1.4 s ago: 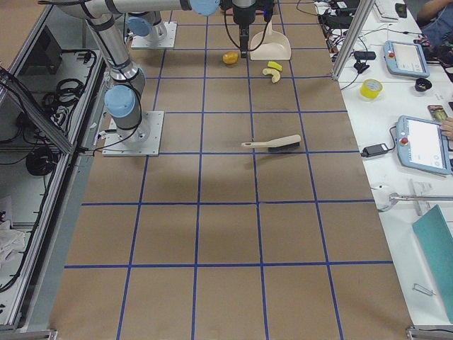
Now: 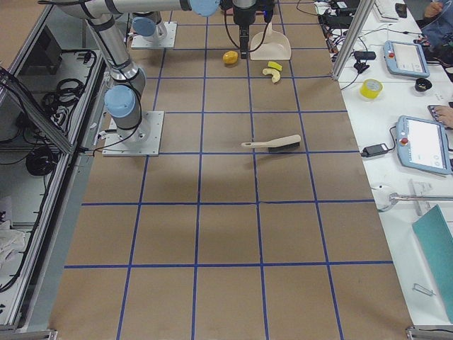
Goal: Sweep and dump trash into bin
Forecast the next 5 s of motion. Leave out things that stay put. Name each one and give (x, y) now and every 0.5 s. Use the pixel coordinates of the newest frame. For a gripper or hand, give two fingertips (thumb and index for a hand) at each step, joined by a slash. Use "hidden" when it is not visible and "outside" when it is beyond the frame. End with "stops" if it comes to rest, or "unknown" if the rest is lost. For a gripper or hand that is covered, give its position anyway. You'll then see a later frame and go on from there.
beige hand brush with black bristles: (275, 143) (275, 143) (275, 143) (275, 143) (275, 143) (276, 143) (277, 142) (278, 141) (278, 129) (278, 103) (273, 84)
robot's left gripper: outside/(247, 2) (262, 0)/(249, 5) (269, 6)/(254, 7) (274, 14)/(259, 14) (276, 19)/(261, 19) (275, 21)/(261, 21) (274, 23)/(261, 23) (272, 25)/(263, 25) stops
robot's right gripper: (245, 44)/(244, 58) (245, 44)/(244, 58) (245, 45)/(245, 60) (256, 71)/(257, 86) (259, 111)/(265, 126) (252, 138)/(259, 153) (246, 144)/(251, 154) (248, 147)/(250, 151) (252, 136)/(254, 140) (253, 105)/(254, 109) (250, 80)/(250, 83)

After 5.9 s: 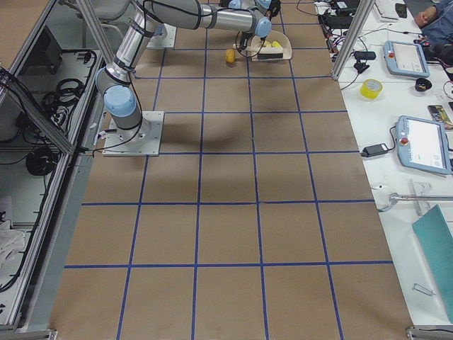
beige hand brush with black bristles: (262, 52) (261, 50) (254, 52) (231, 63) (222, 67) (230, 57) (233, 52) (236, 48) (245, 54) (256, 63) (267, 76)
beige dustpan: (272, 43) (271, 42) (266, 40) (251, 36) (238, 37) (235, 38) (235, 38) (235, 38) (237, 35) (239, 32) (241, 29)
orange potato-like lump: (230, 56) (229, 56) (229, 57) (229, 57) (229, 57) (231, 52) (231, 45) (232, 38) hidden hidden hidden
yellow sponge piece: (277, 45) (276, 43) (271, 41) (257, 39) (243, 40) (240, 41) (240, 39) (241, 36) hidden hidden hidden
pale curved peel piece: (267, 46) (266, 44) (261, 41) (246, 38) (233, 39) (230, 40) (230, 39) (230, 37) hidden hidden hidden
robot's left gripper: (269, 24)/(264, 24) (269, 23)/(264, 23) (263, 17)/(258, 17) (249, 17)/(244, 17) (238, 18)/(233, 17) (236, 18)/(231, 17) (236, 18)/(231, 17) (236, 17)/(232, 17) (237, 17)/(232, 17) (238, 16)/(233, 16) (239, 12)/(234, 12)
robot's right gripper: (240, 46)/(240, 49) (240, 43)/(240, 46) (225, 45)/(224, 48) (204, 56)/(202, 59) (198, 56)/(196, 59) (207, 51)/(205, 54) (213, 41)/(212, 44) (214, 43)/(214, 46) (215, 49)/(215, 52) (224, 54)/(224, 57) (242, 72)/(242, 75)

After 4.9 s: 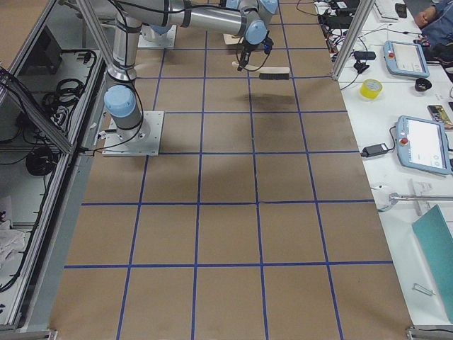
beige hand brush with black bristles: (265, 71) (272, 97) (278, 124) (281, 139) (279, 142) stops
robot's left gripper: (239, 13)/(234, 13) (238, 6)/(233, 6) outside outside outside outside outside outside outside outside outside
robot's right gripper: (239, 67)/(239, 70) (248, 97)/(248, 101) (253, 128)/(253, 132) (252, 137)/(253, 142) (249, 141)/(250, 146) (250, 142)/(251, 147) (253, 138)/(254, 150) (259, 130)/(261, 144) (250, 96)/(252, 111) (242, 60)/(243, 74) (245, 47)/(247, 62)

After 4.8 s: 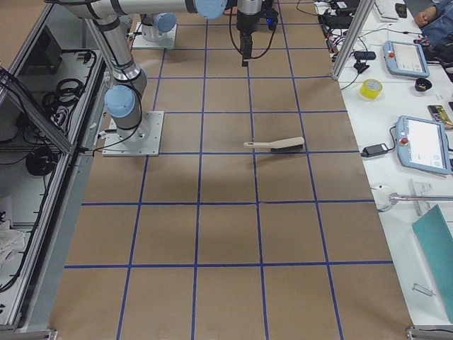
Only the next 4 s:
beige dustpan: hidden (268, 9) (269, 24) (270, 39) (269, 40) stops
person's hand: outside (448, 129)/(444, 123) (445, 121)/(443, 113) (443, 113)/(442, 105) (444, 109)/(441, 108) (445, 106)/(441, 111) (446, 105)/(440, 112) (446, 107)/(439, 112) (445, 110)/(439, 112)
robot's left gripper: outside outside (271, 12)/(266, 12) (271, 20)/(266, 20) (269, 24)/(264, 23) (273, 22)/(262, 22) (274, 18)/(263, 19) (268, 8)/(259, 12) outside/(249, 1)

